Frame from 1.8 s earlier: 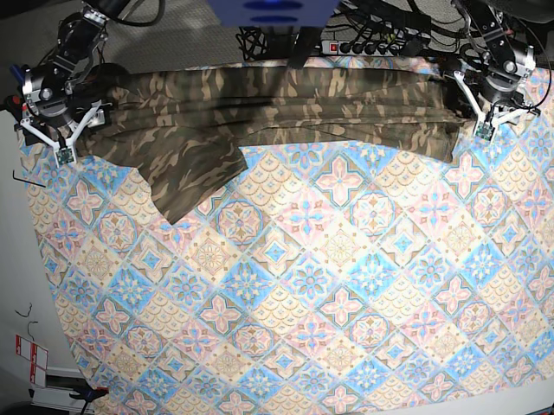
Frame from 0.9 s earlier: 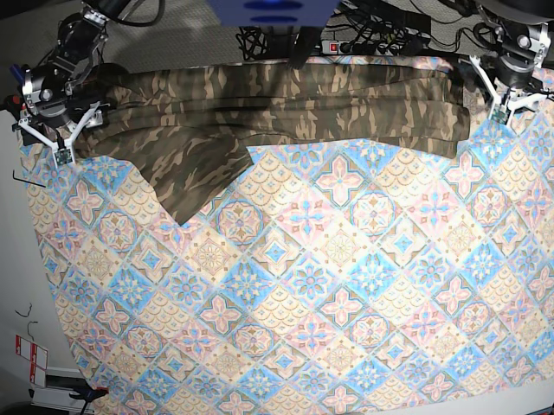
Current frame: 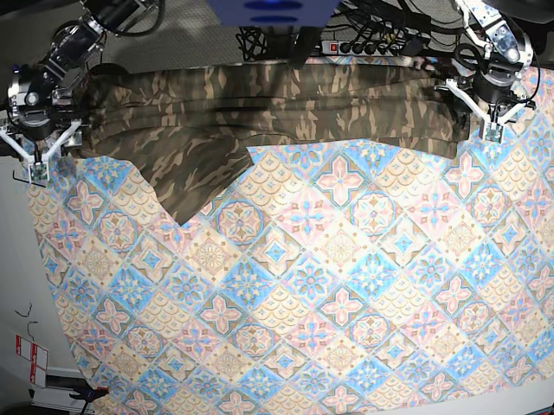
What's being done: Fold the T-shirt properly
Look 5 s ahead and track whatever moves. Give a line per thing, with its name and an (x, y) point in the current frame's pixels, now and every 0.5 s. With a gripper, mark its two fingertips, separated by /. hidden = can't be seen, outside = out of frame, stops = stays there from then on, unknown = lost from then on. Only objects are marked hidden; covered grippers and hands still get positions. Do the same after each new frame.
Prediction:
camouflage T-shirt: (263, 115) (263, 115) (263, 116) (263, 117) (263, 118) (262, 123) (259, 128) (258, 135) (261, 137) (265, 131) (268, 130)
robot's left gripper: (493, 120)/(473, 115) (481, 105)/(463, 102) (457, 119)/(439, 116) (452, 123)/(435, 118) (432, 123)/(425, 120) (433, 124)/(426, 121) (433, 125)/(426, 122) (423, 146)/(419, 144) (415, 166)/(411, 165) (429, 177)/(425, 176) (431, 160)/(428, 160)
robot's right gripper: (56, 140)/(21, 142) (73, 150)/(37, 155) (89, 117)/(55, 119) (108, 112)/(76, 114) (103, 116)/(100, 116) (85, 113)/(66, 112) (94, 106)/(74, 105) (98, 125)/(94, 125) (95, 118)/(91, 119) (94, 129)/(91, 130) (89, 113)/(86, 113)

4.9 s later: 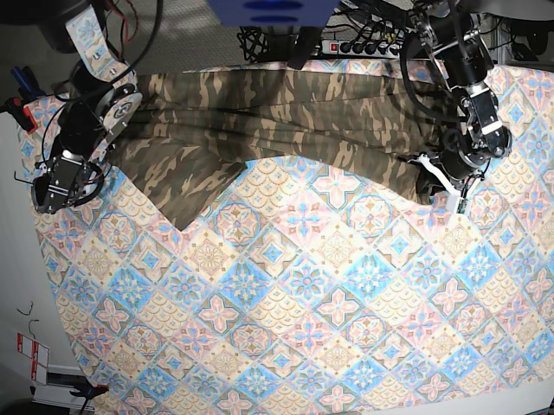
camouflage T-shirt: (268, 130) (265, 130) (266, 122) (268, 111) stops
robot's left gripper: (431, 166)/(427, 165) (443, 145)/(440, 145) (465, 121)/(462, 119) (498, 115)/(490, 112) (514, 119)/(506, 117) (522, 127)/(513, 125) (534, 132)/(509, 128) (529, 146)/(503, 139) (526, 146)/(500, 139) (524, 148)/(498, 140) (505, 151)/(480, 141)
robot's right gripper: (90, 114)/(87, 115) (90, 125)/(87, 125) (88, 115)/(85, 115) (80, 129)/(58, 132) (82, 131)/(57, 134) (60, 154)/(34, 156) (62, 120)/(30, 114) (73, 108)/(46, 98) (73, 111)/(49, 98) (62, 113)/(39, 99) (70, 131)/(48, 117)

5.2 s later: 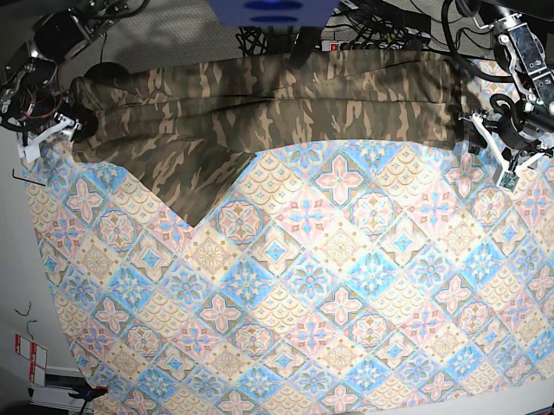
camouflage T-shirt: (265, 111) (265, 111) (265, 111) (264, 112) (264, 114) (263, 117) (263, 127) (264, 150) (263, 177) (267, 198) (275, 197)
robot's left gripper: (510, 150)/(485, 140) (510, 147)/(485, 136) (482, 100)/(459, 89) (443, 111)/(421, 103) (425, 110)/(407, 100) (418, 113)/(411, 110) (429, 122)/(424, 120) (439, 155)/(434, 154) (453, 182)/(448, 181) (461, 212)/(457, 211) (483, 185)/(472, 181)
robot's right gripper: (96, 125)/(76, 113) (100, 120)/(80, 108) (108, 112)/(84, 105) (108, 111)/(84, 104) (105, 106)/(99, 105) (106, 113)/(104, 113) (114, 151)/(111, 151) (101, 184)/(99, 184) (108, 209)/(106, 208) (99, 228)/(97, 227) (109, 230)/(89, 225)

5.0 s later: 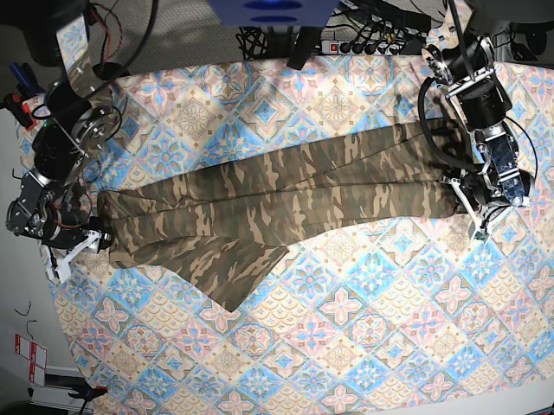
robot's left gripper: (483, 185)/(472, 181) (501, 180)/(479, 178) (526, 207)/(500, 203) (522, 196)/(495, 191) (520, 183)/(494, 178) (517, 181)/(491, 176) (520, 175)/(493, 170) (520, 175)/(493, 170) (505, 163)/(477, 156) (511, 163)/(482, 157) (515, 173)/(487, 167)
robot's right gripper: (109, 230)/(89, 225) (87, 252)/(63, 247) (113, 277)/(85, 283) (183, 287)/(158, 299) (198, 262)/(174, 273) (192, 254)/(168, 265) (238, 241)/(216, 257) (188, 266)/(163, 275) (177, 263)/(151, 271) (186, 249)/(161, 260) (210, 245)/(187, 259)

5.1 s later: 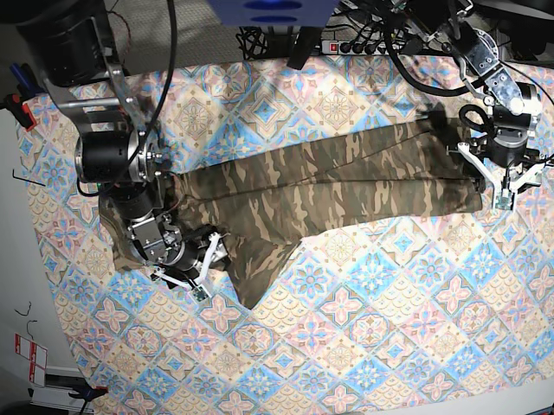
robot's left gripper: (517, 181)/(488, 176) (512, 178)/(484, 173) (499, 164)/(472, 158) (500, 165)/(473, 160) (491, 167)/(464, 161) (491, 165)/(464, 159) (491, 165)/(463, 159) (490, 165)/(463, 159) (490, 164)/(463, 158) (510, 157)/(474, 154) (494, 169)/(464, 171)
robot's right gripper: (220, 245)/(197, 259) (215, 248)/(214, 249) (185, 274)/(184, 274) (155, 258)/(154, 258) (167, 215)/(165, 216) (167, 194)/(166, 195) (172, 159)/(171, 160) (118, 190)/(107, 196) (114, 194)/(101, 199) (136, 199)/(108, 212) (133, 189)/(103, 205)

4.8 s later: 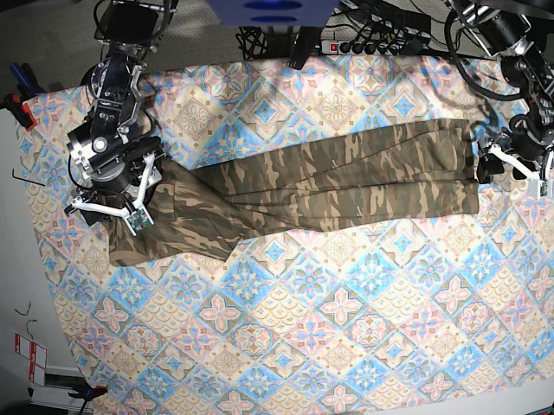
camouflage T-shirt: (284, 190) (284, 190) (284, 190) (284, 190) (284, 190) (284, 190) (284, 191) (284, 192) (280, 192) (263, 190) (264, 189)
robot's left gripper: (513, 169)/(481, 169) (469, 178)/(442, 182) (447, 158)/(428, 158) (443, 153)/(433, 153) (448, 156)/(441, 156) (440, 159)/(425, 157) (444, 166)/(425, 167) (443, 181)/(427, 186) (432, 181)/(431, 181) (396, 150)/(394, 149) (410, 187)/(408, 187)
robot's right gripper: (133, 191)/(103, 207) (133, 188)/(103, 204) (129, 190)/(99, 206) (129, 189)/(100, 206) (129, 189)/(100, 205) (130, 189)/(100, 205) (129, 188)/(100, 204) (130, 178)/(101, 194) (126, 181)/(97, 197) (126, 180)/(97, 196) (125, 170)/(97, 186)

